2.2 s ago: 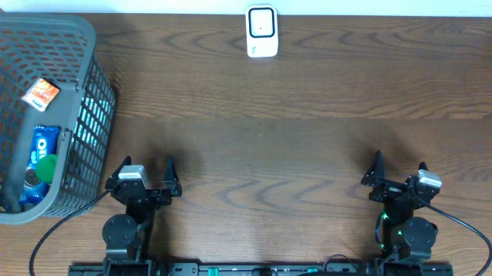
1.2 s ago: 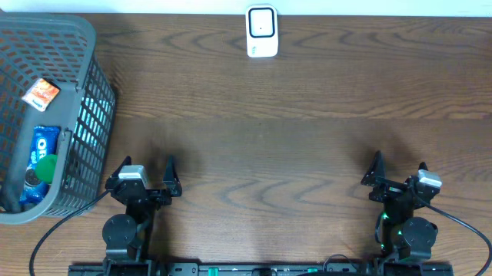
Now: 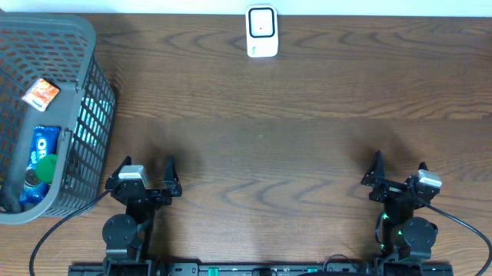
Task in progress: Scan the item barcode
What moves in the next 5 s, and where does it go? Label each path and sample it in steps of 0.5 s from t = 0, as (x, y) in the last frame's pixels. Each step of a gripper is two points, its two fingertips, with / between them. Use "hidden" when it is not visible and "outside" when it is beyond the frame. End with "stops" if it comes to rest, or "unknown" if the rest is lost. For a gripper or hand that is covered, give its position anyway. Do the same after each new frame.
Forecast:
robot's left gripper: (130, 158)/(169, 156) (130, 158)/(169, 156) (130, 158)/(169, 156) (130, 158)/(169, 156) (130, 158)/(169, 156) (132, 157)/(172, 157) (128, 148)/(170, 148) (133, 132)/(176, 132) (115, 138)/(161, 134) (75, 103)/(130, 93) (15, 94)/(68, 67)

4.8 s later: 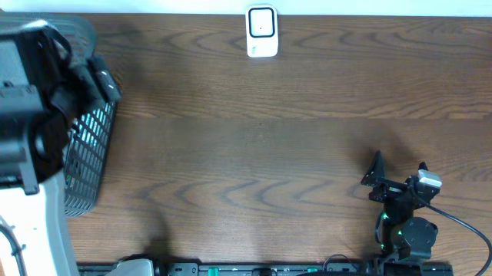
robot's left gripper: (45, 92)/(99, 71) outside/(27, 81) outside/(9, 86) outside outside/(7, 94) outside/(16, 106) (26, 174)/(52, 139) (26, 167)/(57, 137) (43, 170)/(77, 147) (28, 183)/(59, 155) (34, 184)/(64, 157)

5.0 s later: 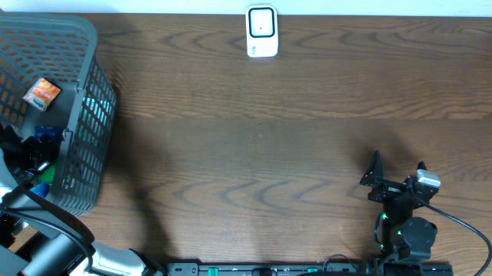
small jar with green lid: (48, 168) (48, 169) (46, 171) (32, 159) hidden hidden (228, 135) (231, 133) stops
robot's left gripper: (34, 184)/(64, 157) (43, 187)/(72, 162) (54, 187)/(73, 170) (25, 169)/(44, 149) (9, 91)/(35, 67) (166, 88)/(191, 74) (210, 139)/(230, 127) (224, 148)/(244, 125) (217, 113)/(247, 86) (67, 105)/(94, 63) outside/(23, 110)

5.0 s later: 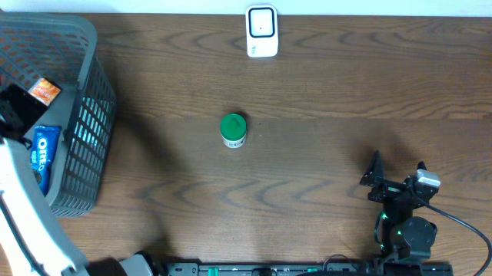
robot's left gripper: outside/(23, 110) (1, 150)/(44, 134) (27, 163)/(67, 153) (32, 165)/(71, 157) (24, 167)/(61, 159) (23, 166)/(58, 159) (27, 161)/(58, 158) (28, 160)/(50, 157) (12, 162)/(50, 157) (9, 164)/(46, 156) (35, 164)/(37, 163)

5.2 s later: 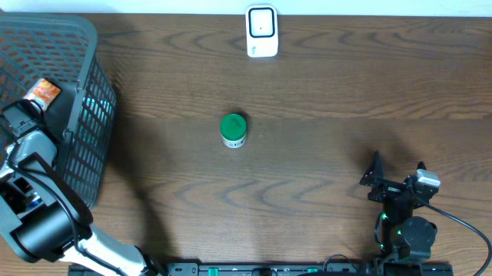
blue Oreo packet: (40, 166) hidden hidden hidden (132, 81) (184, 98) (249, 119) (292, 135) (290, 140) (288, 143) (286, 143)
robot's left gripper: (37, 166)/(39, 166) (50, 142)/(52, 142) (18, 130)/(20, 129) outside/(0, 110) (108, 72)/(110, 72) (219, 100)/(219, 101) (271, 124)/(271, 125) (298, 136)/(298, 137) stops

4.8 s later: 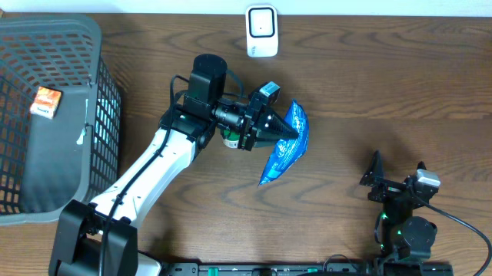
blue Oreo packet: (287, 143) (286, 143) (289, 113) (280, 117) (294, 139) stops
robot's left gripper: (298, 137)/(298, 136) (297, 137)/(298, 136) (297, 107)/(298, 105) (290, 116)/(291, 116) (268, 115)/(300, 128) (136, 47)/(184, 42) (28, 99)/(64, 65) (28, 107)/(51, 74) (35, 125)/(51, 96) (38, 121)/(53, 92) (50, 115)/(51, 113)

